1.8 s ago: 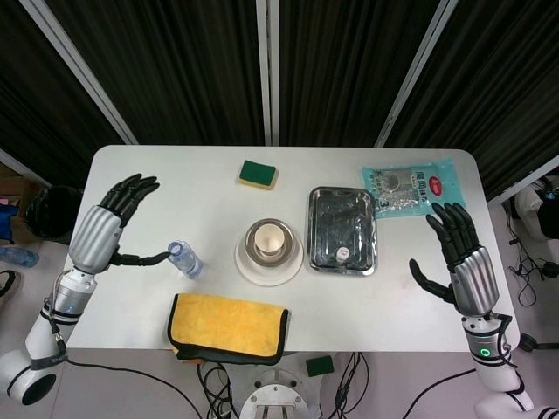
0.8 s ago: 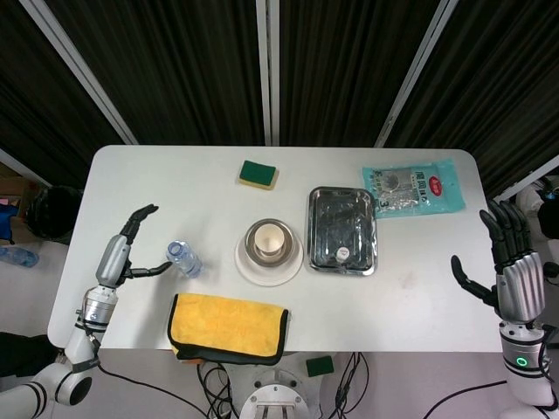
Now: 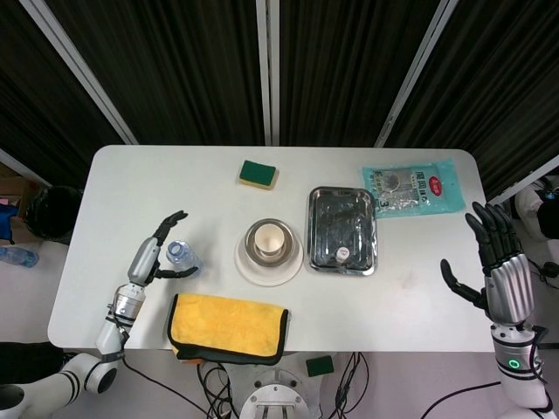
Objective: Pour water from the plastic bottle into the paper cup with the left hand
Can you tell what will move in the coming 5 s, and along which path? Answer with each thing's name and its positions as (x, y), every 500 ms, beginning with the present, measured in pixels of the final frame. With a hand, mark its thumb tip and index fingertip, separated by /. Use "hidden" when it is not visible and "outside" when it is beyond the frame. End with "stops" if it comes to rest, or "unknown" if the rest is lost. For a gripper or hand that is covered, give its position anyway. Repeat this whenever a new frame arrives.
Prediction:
clear plastic bottle: (185, 259) (186, 258) (187, 258) (187, 258) (185, 258) (184, 255) (191, 237) (208, 225) (214, 221) (220, 220) (225, 218)
left robot hand: (197, 268)/(188, 214) (204, 271)/(198, 223) (207, 269)/(205, 236) (204, 262)/(204, 246) (199, 255)/(201, 251) (198, 252)/(201, 249) (204, 245)/(206, 226) (216, 237)/(222, 212) (226, 234)/(234, 212) (234, 233)/(242, 211) (239, 232)/(248, 210)
right robot hand: (443, 259)/(466, 214) (445, 260)/(467, 215) (445, 260)/(467, 215) (444, 260)/(466, 215) (447, 260)/(467, 214) (447, 258)/(467, 214) (449, 259)/(470, 215) (451, 256)/(472, 211) stops

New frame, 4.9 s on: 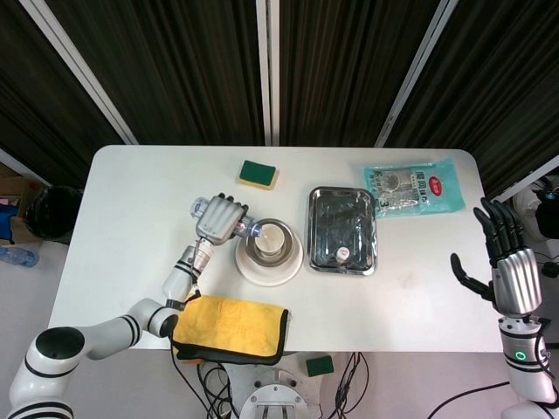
clear plastic bottle: (224, 218) (225, 217) (224, 216) (228, 219) (234, 220) (209, 219) (173, 233) (166, 244) stops
left robot hand: (239, 232)/(247, 210) (240, 231)/(249, 209) (240, 230)/(248, 208) (243, 233)/(250, 211) (249, 232)/(252, 209) (224, 228)/(227, 217) (188, 235)/(190, 229) (180, 248)/(184, 240) (183, 249)/(186, 242) (183, 244)/(187, 229) (188, 247)/(178, 213)
right robot hand: (453, 253)/(474, 208) (455, 253)/(476, 207) (454, 253)/(475, 208) (454, 252)/(475, 207) (453, 252)/(473, 207) (452, 254)/(473, 208) (447, 255)/(464, 210) (442, 256)/(458, 211) stops

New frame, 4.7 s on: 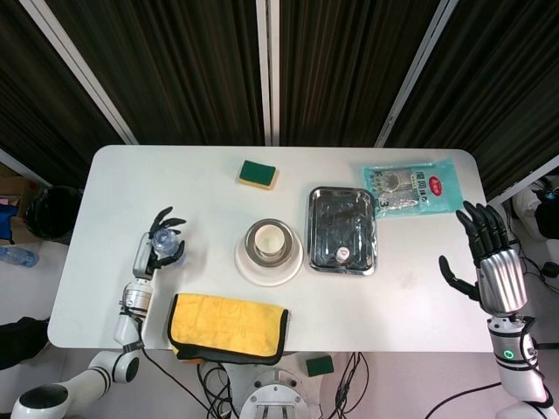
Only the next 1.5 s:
left robot hand: (183, 241)/(186, 221) (191, 250)/(172, 208) (184, 252)/(155, 201) (158, 247)/(119, 192)
right robot hand: (441, 256)/(456, 210) (442, 255)/(457, 210) (444, 256)/(460, 211) (449, 259)/(469, 214)

